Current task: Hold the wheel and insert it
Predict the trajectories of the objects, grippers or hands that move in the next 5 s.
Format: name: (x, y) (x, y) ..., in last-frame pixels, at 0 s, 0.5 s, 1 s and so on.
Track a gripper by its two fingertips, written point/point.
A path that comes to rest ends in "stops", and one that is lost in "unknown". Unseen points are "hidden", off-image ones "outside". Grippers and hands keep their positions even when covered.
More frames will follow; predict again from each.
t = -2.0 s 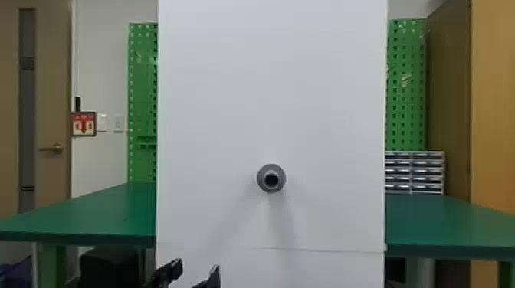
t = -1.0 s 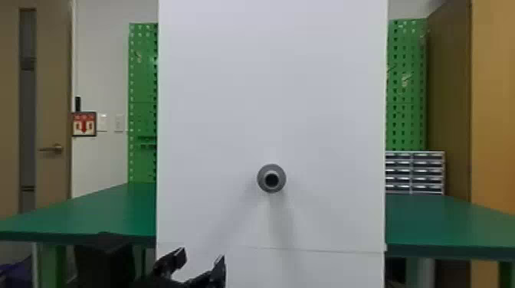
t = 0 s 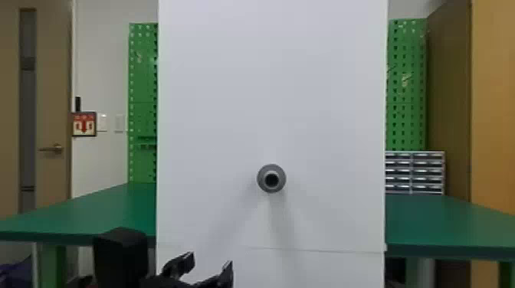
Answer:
gray five-spoke wheel: hidden (340, 286) (352, 284) (364, 281) (372, 261) (373, 219) (373, 197) (372, 188) (360, 181) (332, 178) (306, 179)
robot's right gripper: outside outside outside outside (445, 268)/(453, 269) (444, 222)/(452, 222) (444, 190)/(452, 190) (445, 184)/(453, 184) (435, 184)/(443, 184) (400, 178)/(407, 178) (376, 175)/(382, 175)

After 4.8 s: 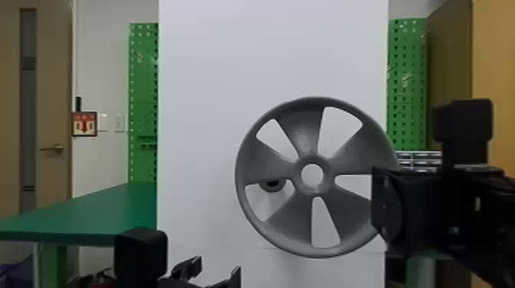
gray five-spoke wheel: (317, 177) (289, 181) (272, 183) (270, 183) (274, 182) (274, 182) (274, 182) (275, 182) (274, 183) stops
robot's right gripper: (386, 175)/(393, 175) (358, 178)/(364, 178) (339, 180)/(346, 180) (339, 179)/(345, 179) (344, 179)/(350, 179) (344, 179)/(350, 179) (344, 179)/(350, 179) (345, 179)/(351, 179) (341, 181)/(347, 181) (334, 179)/(339, 179) (333, 179)/(339, 179)

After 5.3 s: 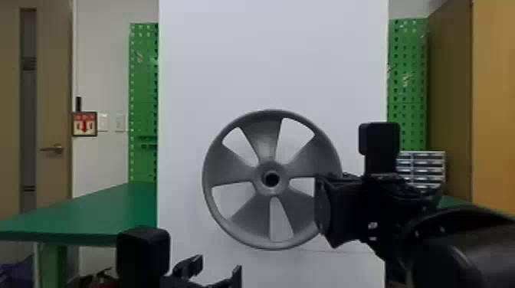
robot's right gripper: (333, 177)/(339, 177) (335, 179)/(341, 179) (334, 180)/(340, 180) (332, 182)/(338, 182) (335, 181)/(340, 181) (339, 184)/(344, 184) (341, 185)/(347, 184) (338, 181)/(344, 181) (338, 181)/(343, 181) (339, 182)/(360, 183) (328, 185)/(376, 187)

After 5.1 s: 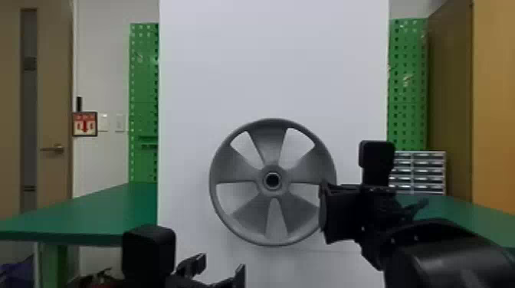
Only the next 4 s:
robot's left gripper: (216, 256)/(250, 266) (217, 256)/(250, 266) (216, 256)/(250, 266) (213, 257)/(247, 267) (208, 257)/(241, 266) stops
robot's right gripper: (328, 185)/(376, 187) (327, 184)/(376, 187) (322, 185)/(370, 187) (309, 189)/(360, 186) (302, 225)/(354, 219) (323, 271)/(377, 263) outside outside outside

